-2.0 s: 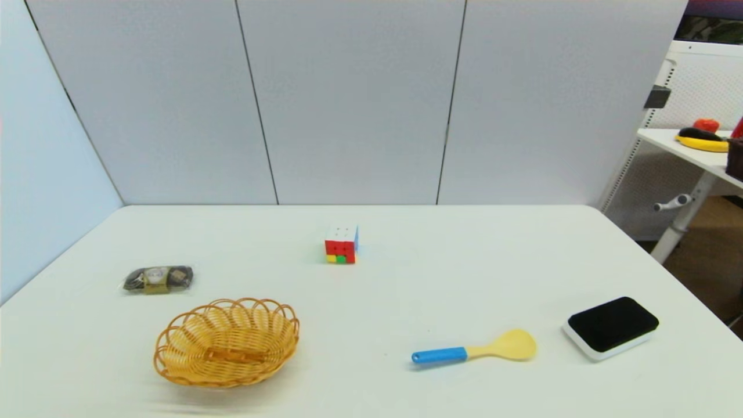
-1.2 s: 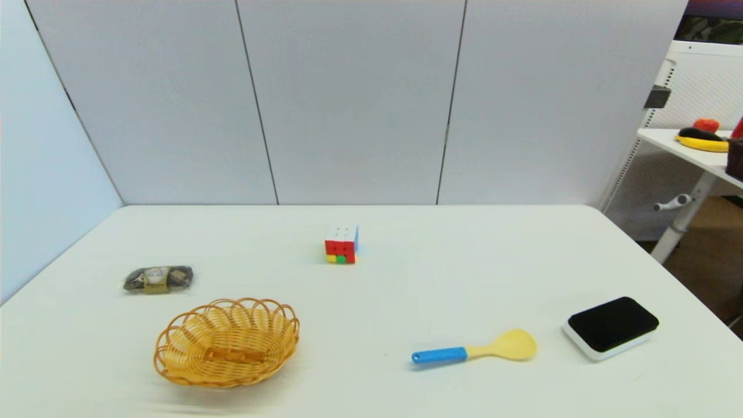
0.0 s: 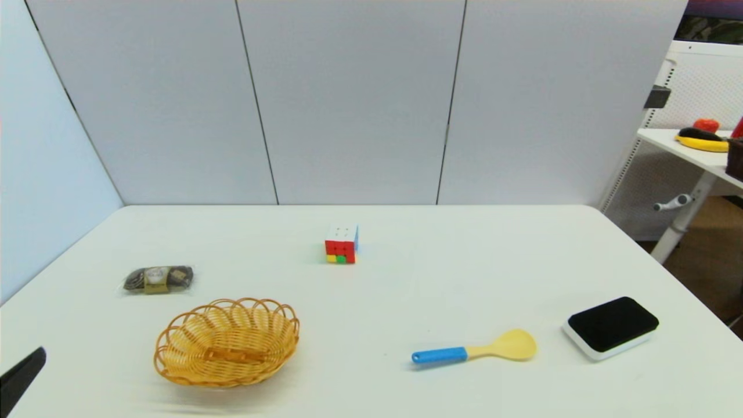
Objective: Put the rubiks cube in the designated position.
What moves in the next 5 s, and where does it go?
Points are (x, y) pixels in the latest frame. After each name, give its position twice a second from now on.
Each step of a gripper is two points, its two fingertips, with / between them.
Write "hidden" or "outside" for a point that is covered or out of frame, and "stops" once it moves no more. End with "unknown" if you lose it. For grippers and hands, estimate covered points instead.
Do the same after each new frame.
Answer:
robot's left gripper: outside/(30, 359) (124, 165)/(195, 186) (267, 153)/(312, 171) (314, 184)/(353, 201) (316, 211)/(353, 228) (327, 211)/(369, 224) (327, 213)/(371, 225) (323, 219)/(367, 232) (324, 227)/(367, 239) (325, 232)/(368, 243) (335, 234)/(360, 240)

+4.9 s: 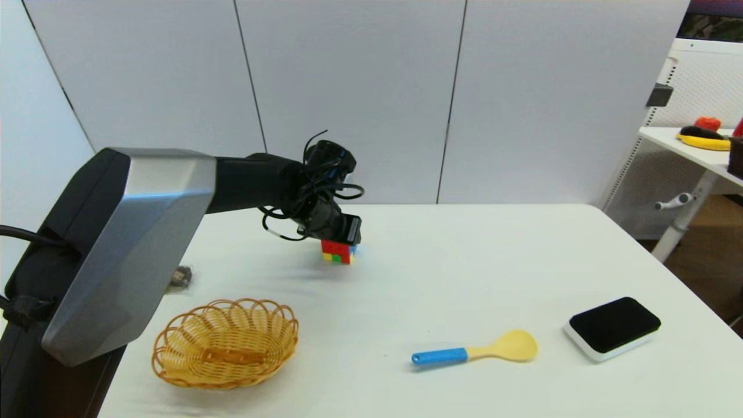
rubiks cube: (340, 246) (339, 242) (298, 240) (265, 242) (256, 252) (254, 260) (257, 268) (261, 276) (261, 281) stops
robot's left gripper: (333, 233)/(361, 240) (335, 232)/(359, 238) (302, 216)/(328, 222) (256, 238)/(284, 242) (247, 244)/(275, 247) (245, 252)/(273, 256) (251, 264)/(280, 268) (254, 267)/(283, 271) (256, 271)/(285, 275) (254, 271)/(288, 276) (247, 257)/(293, 263)

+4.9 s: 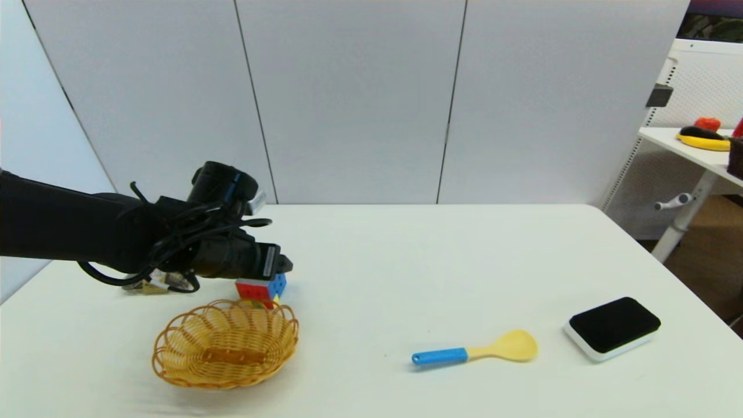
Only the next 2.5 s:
robot's left gripper: (250, 262)/(293, 268) (192, 196)/(253, 201) outside/(82, 216) outside outside outside

